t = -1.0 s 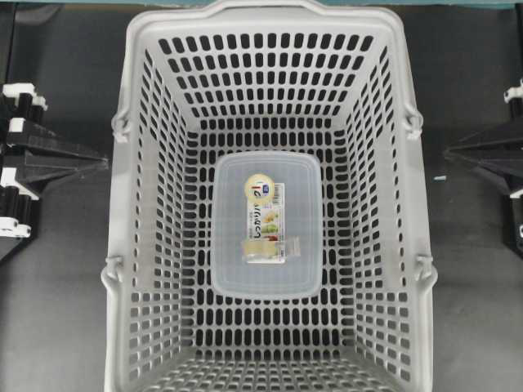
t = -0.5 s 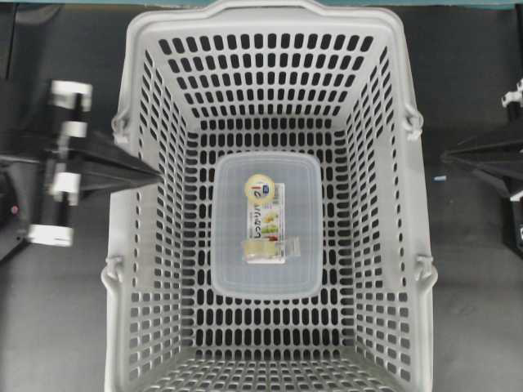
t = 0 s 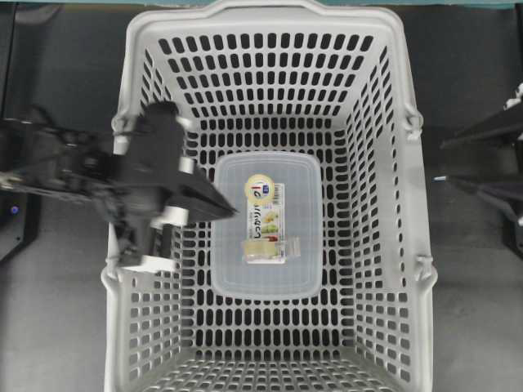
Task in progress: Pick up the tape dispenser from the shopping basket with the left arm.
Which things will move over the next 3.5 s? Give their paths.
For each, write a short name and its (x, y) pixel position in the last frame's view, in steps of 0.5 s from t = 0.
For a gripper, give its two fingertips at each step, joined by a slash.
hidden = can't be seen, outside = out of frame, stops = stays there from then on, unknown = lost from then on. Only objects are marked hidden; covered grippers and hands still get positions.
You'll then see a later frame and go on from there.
clear tape dispenser with yellowish tape: (270, 248) (270, 248) (275, 240) (279, 232) (280, 226) stops
left gripper: (236, 211)/(235, 215) (261, 260)/(260, 214) (265, 251)/(264, 215) (268, 242)/(267, 216) (267, 235)/(267, 213) stops
right gripper: (441, 145)/(449, 179) (449, 136)/(457, 184) stops

